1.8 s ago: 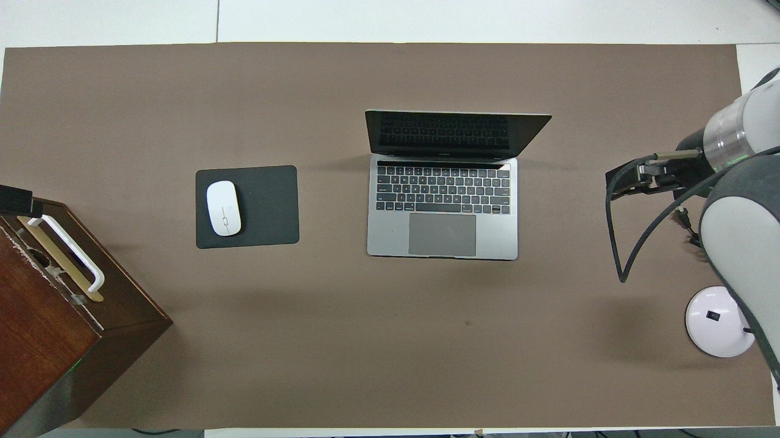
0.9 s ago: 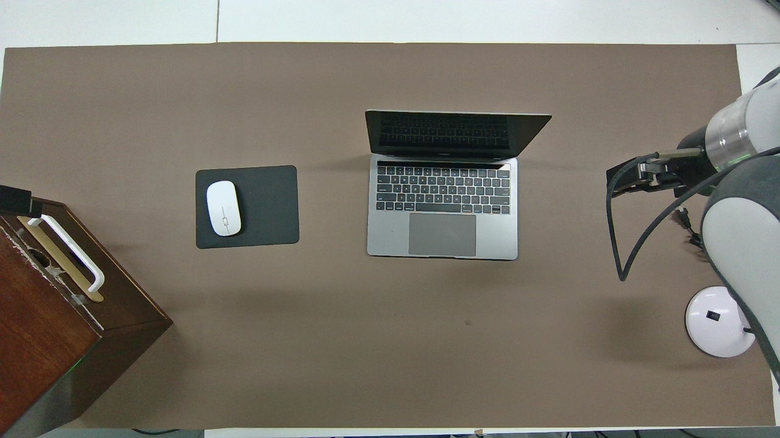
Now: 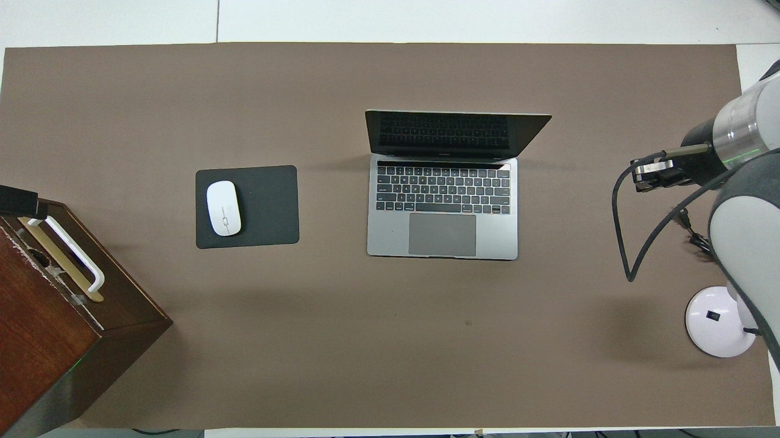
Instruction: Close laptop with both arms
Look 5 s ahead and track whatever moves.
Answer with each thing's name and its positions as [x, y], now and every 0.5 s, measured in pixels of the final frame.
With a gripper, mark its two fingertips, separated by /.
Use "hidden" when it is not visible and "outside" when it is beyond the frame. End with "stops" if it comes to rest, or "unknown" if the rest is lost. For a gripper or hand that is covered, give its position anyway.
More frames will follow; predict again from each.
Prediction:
robot's left gripper: [38, 209]/outside [57, 209]/outside [39, 209]/[14, 208] [23, 182]/[22, 182] [96, 165]/[96, 165] [214, 195]/[214, 195] [301, 212]/[300, 212] [361, 220]/[360, 219] [365, 212]/[365, 212] [365, 209]/[365, 209] [371, 213]/[370, 213]
robot's right gripper: [643, 185]/[637, 185] [639, 163]/[639, 163] [618, 130]/[617, 130] [600, 95]/[600, 95] [577, 68]/[576, 68] [544, 52]/[544, 53] [513, 59]/[512, 60] [497, 65]/[496, 65] [493, 70]/[492, 70] [488, 76]/[488, 77] [487, 78]/[487, 78]

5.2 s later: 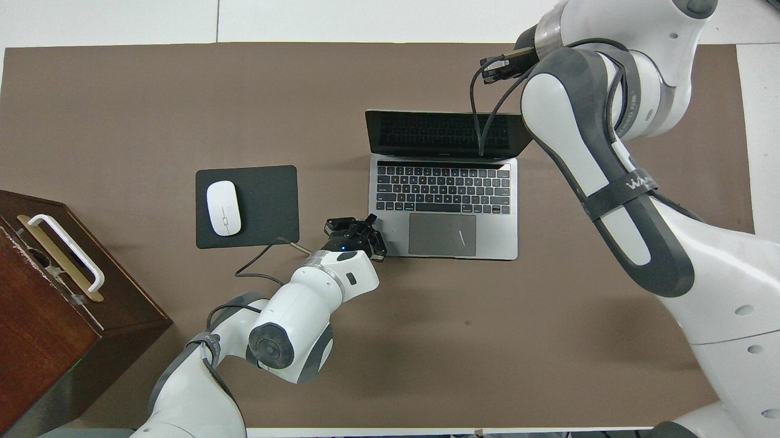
silver laptop: [448, 184] [448, 184] [448, 184] [448, 185] [448, 192] [447, 202] stops
robot's left gripper: [374, 215]/[373, 215] [381, 225]/[381, 225] [381, 227]/[381, 226] [379, 229]/[379, 229] stops
robot's right gripper: [487, 78]/[487, 78] [487, 78]/[487, 78] [477, 90]/[476, 90] [463, 112]/[463, 112] [464, 131]/[464, 131] [467, 153]/[467, 153] [472, 167]/[472, 167] [475, 181]/[475, 181] [476, 190]/[475, 190] [476, 201]/[476, 201] [472, 205]/[472, 205]

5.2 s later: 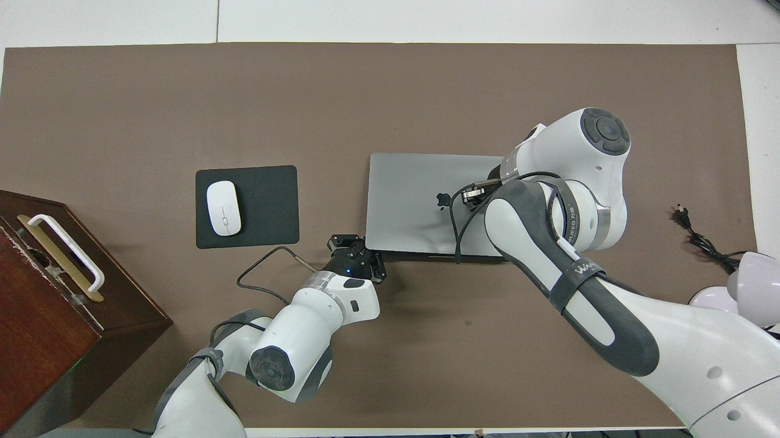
robot's left gripper: [375, 234]/[375, 233] [375, 234]/[375, 233] [375, 233]/[375, 233] [373, 234]/[372, 234] [348, 246]/[348, 246] [325, 260]/[325, 260] [290, 283]/[289, 283] [252, 302]/[251, 302] [223, 322]/[186, 305] [152, 312]/[99, 299] [81, 282]/[18, 279]
robot's right gripper: [472, 205]/[472, 205] [472, 204]/[471, 204] [475, 197]/[474, 197] [480, 193]/[479, 193] [487, 192]/[484, 192] [543, 183]/[497, 189] [585, 189]/[525, 199] [638, 204]/[574, 212] [670, 195]/[605, 201] [667, 195]/[603, 202] [688, 194]/[624, 198]

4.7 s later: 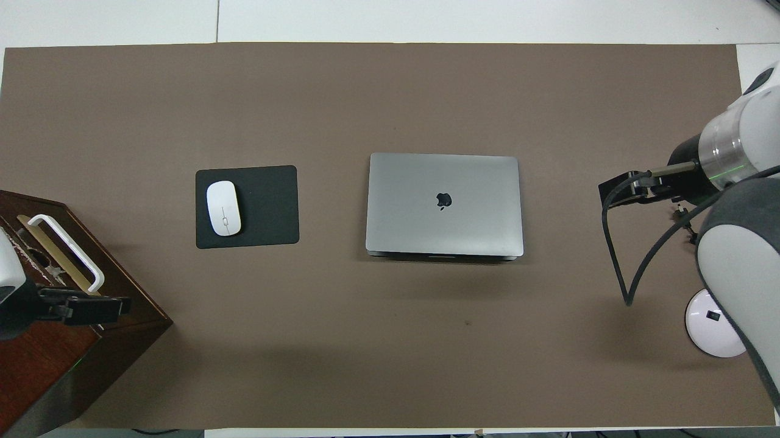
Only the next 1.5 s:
robot's left gripper: [124, 303]/[68, 294] [62, 266]/outside [43, 220]/outside [62, 219]/outside
robot's right gripper: [670, 195]/[606, 202] [701, 191]/[635, 194] [738, 186]/[673, 190] [751, 184]/[686, 187]

